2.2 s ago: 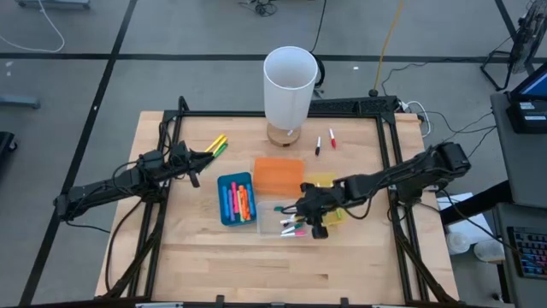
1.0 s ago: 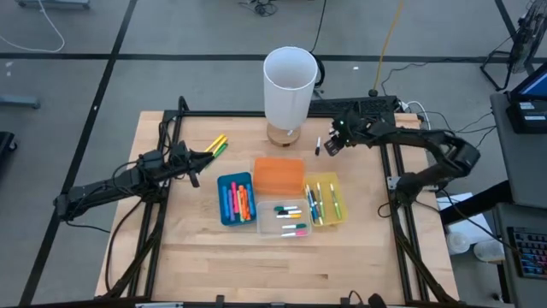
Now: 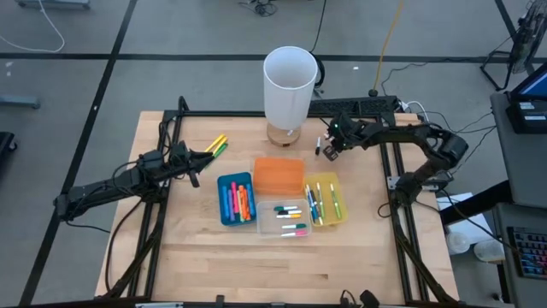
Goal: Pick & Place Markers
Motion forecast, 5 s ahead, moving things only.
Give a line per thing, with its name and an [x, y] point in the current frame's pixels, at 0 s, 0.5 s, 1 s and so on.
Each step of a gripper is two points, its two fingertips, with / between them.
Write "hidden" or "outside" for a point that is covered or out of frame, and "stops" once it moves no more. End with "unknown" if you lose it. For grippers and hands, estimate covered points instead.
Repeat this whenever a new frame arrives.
white marker with red cap: [331, 138] [303, 163] [295, 191] [288, 219] [287, 226] stops
white marker with black cap: [318, 145] hidden hidden [318, 145] [318, 145] hidden hidden hidden [315, 148] [310, 156] [292, 199]
robot's right gripper: [333, 142]/[333, 142] [306, 163]/[306, 162] [299, 216]/[299, 214] [295, 217]/[294, 213] [294, 176]/[295, 171] [311, 139]/[318, 131] [316, 143]/[324, 137] [318, 155]/[324, 150] [326, 159]/[327, 158] [317, 150]/[317, 149] [296, 198]/[296, 197]

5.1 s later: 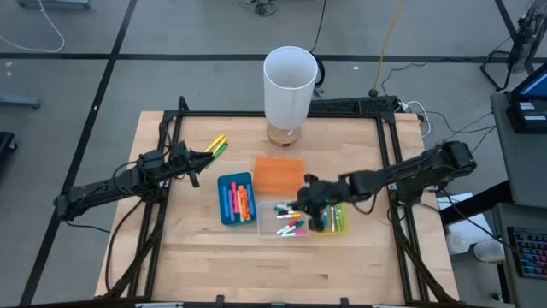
white marker with black cap: [288, 208] [291, 219] stops
yellow pen: [214, 145] [214, 145] [214, 145] [214, 145] [214, 145] [214, 145] [214, 145] [214, 145] [220, 138] [230, 127] [255, 152]
robot's left gripper: [213, 154]/[215, 157] [213, 154]/[215, 157] [213, 154]/[215, 157] [213, 153]/[214, 155] [213, 152]/[214, 155] [210, 152]/[216, 155] [207, 146]/[216, 149] [200, 153]/[207, 156] [204, 153]/[205, 154] [218, 133]/[218, 133] [252, 154]/[252, 155]
robot's right gripper: [294, 208]/[294, 207] [298, 223]/[296, 214] [316, 201]/[315, 189] [332, 182]/[332, 172] [334, 181]/[335, 172] [334, 173]/[337, 164] [334, 170]/[337, 162] [334, 170]/[337, 162] [334, 171]/[337, 162] [334, 170]/[337, 162] [330, 164]/[332, 156]

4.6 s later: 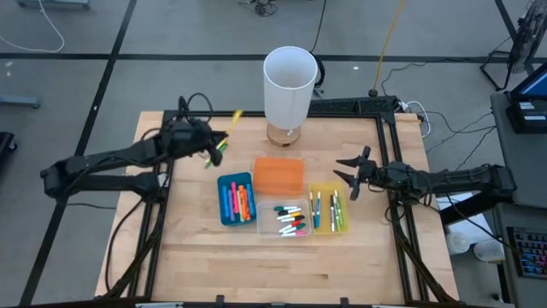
yellow pen: [232, 125] [261, 158] [273, 170] hidden [284, 179] stops
yellow pen: [217, 148] hidden [217, 148] [217, 148] [217, 148] hidden hidden hidden [217, 148] [216, 147] [246, 151]
robot's left gripper: [226, 133]/[226, 133] [259, 160]/[259, 161] [272, 172]/[272, 172] [272, 172]/[272, 173] [272, 173]/[272, 173] [233, 152]/[237, 157] [209, 149]/[217, 153] [206, 153]/[214, 156] [207, 160]/[209, 161] [211, 150]/[211, 151] [238, 152]/[238, 153]
robot's right gripper: [334, 170]/[336, 162] [327, 163]/[330, 155] [294, 169]/[295, 158] [277, 176]/[277, 159] [283, 175]/[283, 167] [298, 169]/[299, 161] [301, 170]/[302, 162] [301, 170]/[302, 162] [301, 170]/[302, 162] [303, 171]/[303, 163] [312, 167]/[313, 159]

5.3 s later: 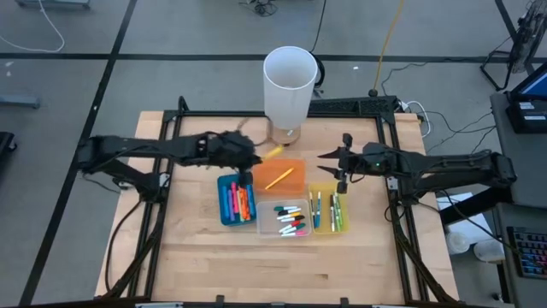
yellow pen: [268, 155] [275, 169] [281, 183] [284, 189] stops
green pen: [216, 156] [216, 156] [216, 156] [216, 156] [216, 156] [216, 156] [216, 156] [216, 154] [237, 142] [271, 159] [277, 179]
robot's left gripper: [259, 159]/[260, 160] [273, 178]/[273, 178] [272, 175]/[273, 180] [226, 148]/[232, 155] [212, 155]/[219, 160] [209, 159]/[216, 163] [206, 162]/[213, 166] [209, 162]/[210, 163] [231, 143]/[232, 144] [266, 165]/[266, 167] [271, 174]/[272, 178]

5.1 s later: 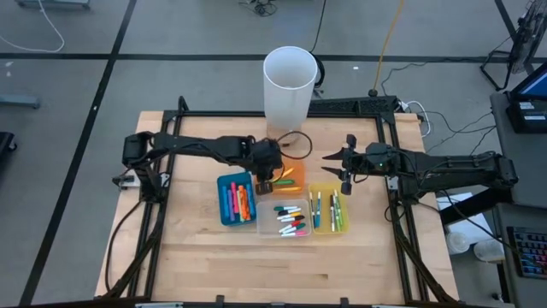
robot's left gripper: [273, 171]/[273, 175] [241, 156]/[241, 161] [222, 171]/[222, 175] [222, 178]/[222, 181] stops
robot's right gripper: [322, 167]/[323, 159] [330, 163]/[331, 155] [348, 164]/[349, 156] [340, 171]/[341, 164] stops

